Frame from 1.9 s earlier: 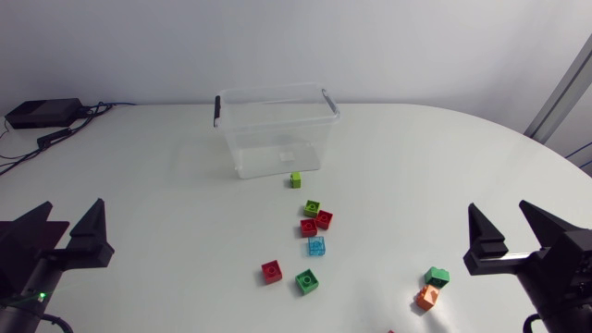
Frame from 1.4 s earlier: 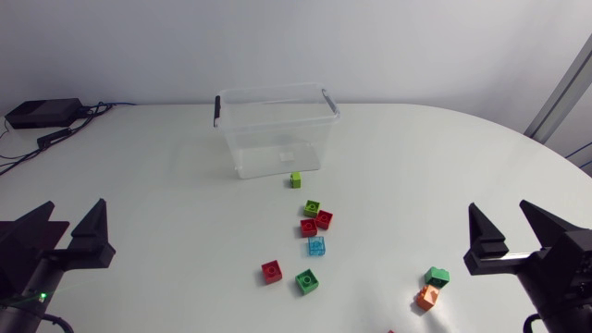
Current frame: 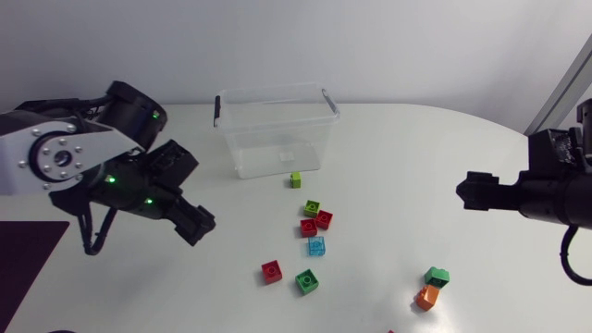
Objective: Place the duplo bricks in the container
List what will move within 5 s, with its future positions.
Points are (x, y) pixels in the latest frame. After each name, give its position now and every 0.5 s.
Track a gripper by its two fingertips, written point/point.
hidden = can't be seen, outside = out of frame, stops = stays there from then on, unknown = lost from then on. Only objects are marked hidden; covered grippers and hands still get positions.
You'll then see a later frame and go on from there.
red duplo brick: (271, 272) (271, 272) hidden hidden hidden (272, 276) (268, 265) (266, 202) (263, 143) (261, 89) hidden
green duplo brick: (437, 277) (437, 277) (437, 277) (437, 277) (437, 277) (437, 277) (437, 277) (437, 277) (433, 267) (429, 253) (414, 199)
robot's left gripper: (184, 210)/(213, 235) (235, 246)/(252, 282) (255, 254)/(269, 289) (259, 265)/(268, 292) (265, 271)/(271, 289) (263, 278)/(267, 292) (258, 272)/(263, 285) (257, 205)/(264, 217) (254, 139)/(263, 148) (251, 95)/(263, 101) (251, 100)/(262, 104)
robot's right gripper: (453, 191)/(502, 196) (439, 214)/(486, 223) (425, 227)/(469, 240) (419, 244)/(462, 257) (422, 256)/(465, 268) (421, 263)/(461, 273) (421, 271)/(458, 280) (425, 274)/(450, 280) (428, 274)/(444, 277) (422, 252)/(437, 253) (406, 198)/(422, 198)

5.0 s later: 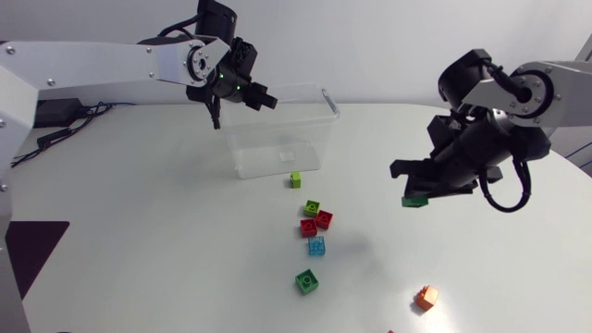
green duplo brick: (414, 199) (376, 135) (339, 109) (324, 110) (306, 127) (296, 142) stops
robot's left gripper: (251, 100)/(262, 104) (233, 94)/(260, 103) (223, 85)/(260, 100) (220, 106)/(257, 124) (227, 135)/(263, 158) (270, 211)/(295, 247) (294, 249)/(312, 288) (295, 270)/(310, 306) (294, 278)/(305, 301) (297, 278)/(304, 291) (293, 228)/(302, 239)
robot's right gripper: (406, 198)/(422, 198) (368, 134)/(382, 134) (333, 107)/(346, 107) (320, 99)/(333, 98) (311, 100)/(337, 97) (354, 113)/(393, 107) (393, 172)/(431, 166) (399, 196)/(437, 189) (398, 215)/(435, 207) (403, 261)/(437, 246) (416, 302)/(444, 278)

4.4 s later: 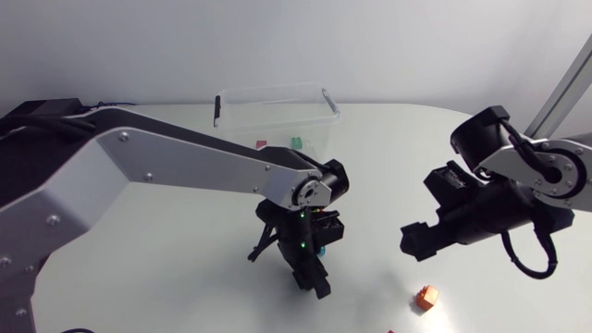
green duplo brick: hidden hidden hidden (280, 110) (274, 98) hidden (264, 156) (275, 159) (286, 162) stops
orange duplo brick: (426, 297) hidden hidden (425, 297) (423, 285) (409, 246) (383, 200) (358, 163) (333, 125) (319, 106) (314, 99)
robot's left gripper: (298, 281)/(305, 294) (297, 241)/(305, 253) (284, 166)/(295, 174) (268, 107)/(280, 111) (264, 114)/(276, 118) (255, 109)/(268, 112) (236, 102)/(263, 107) (234, 111)/(267, 123) (260, 184)/(286, 210) (272, 213)/(295, 242) (271, 220)/(293, 250)
robot's right gripper: (400, 251)/(435, 238) (415, 299)/(443, 275) (419, 309)/(443, 285) (423, 311)/(439, 294) (429, 306)/(438, 296) (411, 261)/(422, 252) (381, 199)/(394, 191) (345, 154)/(358, 149) (329, 128)/(342, 124) (316, 105)/(328, 102) (311, 102)/(323, 100)

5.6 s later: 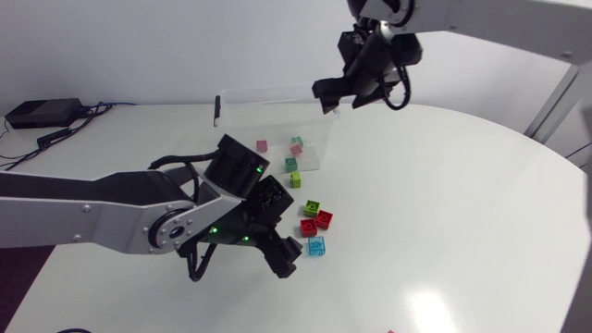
translucent blue duplo brick: (316, 246) (316, 247) (315, 247) (314, 248) (316, 247) (318, 246) hidden hidden hidden hidden (269, 159)
robot's left gripper: (277, 226)/(299, 257) (299, 239)/(318, 270) (304, 239)/(330, 262) (301, 249)/(326, 267) (306, 250)/(327, 263) (313, 251)/(324, 258) (317, 214)/(330, 221) (288, 134)/(301, 138) (266, 102)/(279, 104) (253, 109)/(267, 111) (248, 100)/(277, 104)
robot's right gripper: (323, 113)/(355, 108) (372, 166)/(408, 158) (403, 201)/(439, 194) (407, 205)/(442, 198) (409, 208)/(445, 201) (405, 240)/(438, 224) (399, 314)/(423, 281) outside/(410, 309) outside/(408, 328) outside/(406, 331) outside/(405, 327)

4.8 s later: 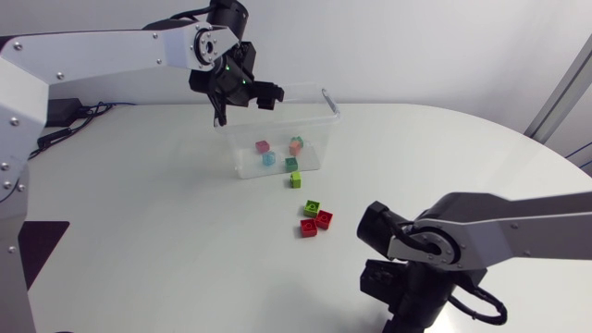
red duplo brick: hidden (388, 222) (379, 179) (374, 129) (380, 107) (386, 100) (391, 96) (392, 94) (368, 85) (337, 77) (315, 91)
lime green duplo brick: hidden hidden hidden hidden hidden hidden hidden hidden hidden (301, 199) (264, 133)
robot's left gripper: (248, 108)/(272, 112) (257, 95)/(291, 104) (282, 190)/(310, 216) (307, 252)/(331, 291) (314, 301)/outside (326, 330)/outside outside outside (330, 306)/(339, 316) (288, 203)/(298, 208) (253, 142)/(263, 144)
robot's right gripper: outside (389, 269)/(396, 261) (376, 173)/(385, 170) (372, 130)/(381, 130) (377, 108)/(385, 109) (388, 102)/(397, 103) (390, 101)/(398, 102) (388, 97)/(397, 98) (364, 87)/(372, 88) (333, 76)/(342, 77) (316, 83)/(326, 85)

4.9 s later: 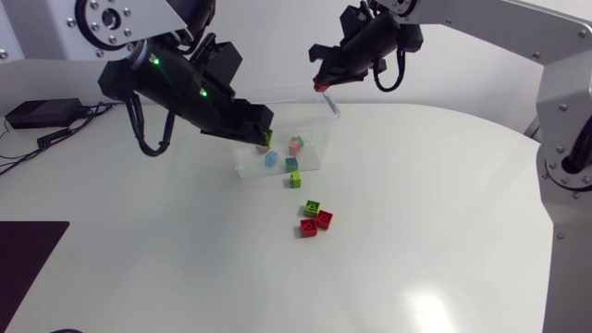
red duplo brick: (321, 83) (289, 124) (269, 149) (270, 149) (272, 148) (272, 148) (272, 148) hidden hidden hidden hidden
lime green duplo brick: (265, 138) (259, 115) (254, 107) (249, 120) (259, 154) hidden hidden hidden hidden hidden hidden
red duplo brick: (324, 219) (324, 219) (324, 219) (324, 219) (324, 219) hidden (326, 216) (347, 189) (358, 165) (369, 140) (378, 112)
red duplo brick: (308, 228) (308, 228) (308, 228) (308, 228) (308, 228) (308, 228) (306, 228) (306, 228) hidden hidden (308, 240)
robot's left gripper: (254, 148)/(264, 149) (242, 99)/(251, 99) (247, 110)/(256, 111) (237, 101)/(256, 103) (239, 91)/(267, 99) (248, 155)/(272, 177) (263, 198)/(280, 226) (284, 233)/(296, 261) (295, 225)/(307, 252) (303, 229)/(312, 251) (307, 242)/(310, 250)
robot's right gripper: (318, 84)/(326, 85) (306, 93)/(334, 96) (327, 124)/(362, 122) (325, 199)/(355, 186) (327, 221)/(351, 206) (319, 229)/(341, 213) (322, 226)/(332, 219) (345, 192)/(355, 187) (352, 183)/(362, 178) (363, 160)/(373, 156) (378, 117)/(389, 116)

